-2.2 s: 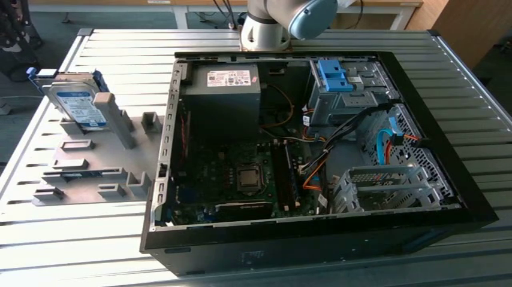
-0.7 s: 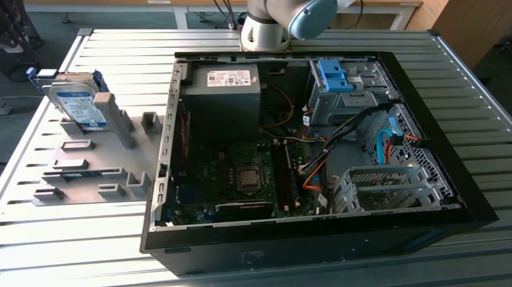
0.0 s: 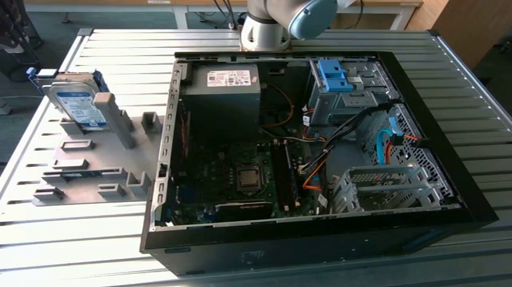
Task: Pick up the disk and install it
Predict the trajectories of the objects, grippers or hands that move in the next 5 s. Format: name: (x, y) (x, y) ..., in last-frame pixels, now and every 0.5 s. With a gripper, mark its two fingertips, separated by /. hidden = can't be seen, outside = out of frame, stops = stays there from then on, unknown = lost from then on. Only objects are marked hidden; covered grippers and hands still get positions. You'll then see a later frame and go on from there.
gripper: (34, 62)/(34, 63) (35, 63)/(35, 63) (37, 60)/(34, 67) (39, 57)/(32, 70) (39, 57)/(32, 70) (39, 57)/(32, 70) (39, 57)/(32, 70) (41, 56)/(31, 72) (44, 57)/(33, 73) (47, 57)/(37, 72) (47, 59)/(37, 75)

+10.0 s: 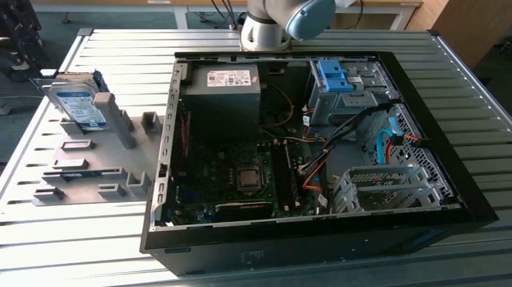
gripper: (46, 63)/(39, 78) (49, 62)/(40, 80) (50, 63)/(41, 81) (51, 66)/(41, 84) (53, 70)/(44, 87) (55, 73)/(46, 90) (55, 73)/(46, 91) (57, 76)/(48, 93) (59, 78)/(50, 95) stops

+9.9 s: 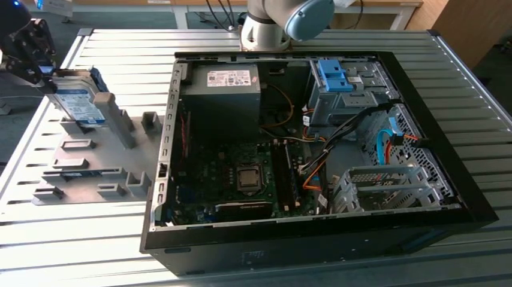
hard disk in blue caddy: (72, 97) (71, 96) (71, 95) (70, 95) (70, 94) (70, 93) (69, 91) (68, 90) stops
gripper: (58, 83)/(53, 93) (58, 82)/(52, 93) (57, 81)/(52, 92) (56, 80)/(50, 90) (55, 79)/(50, 89) (55, 78)/(49, 88) (54, 76)/(48, 87) (53, 75)/(47, 86) stops

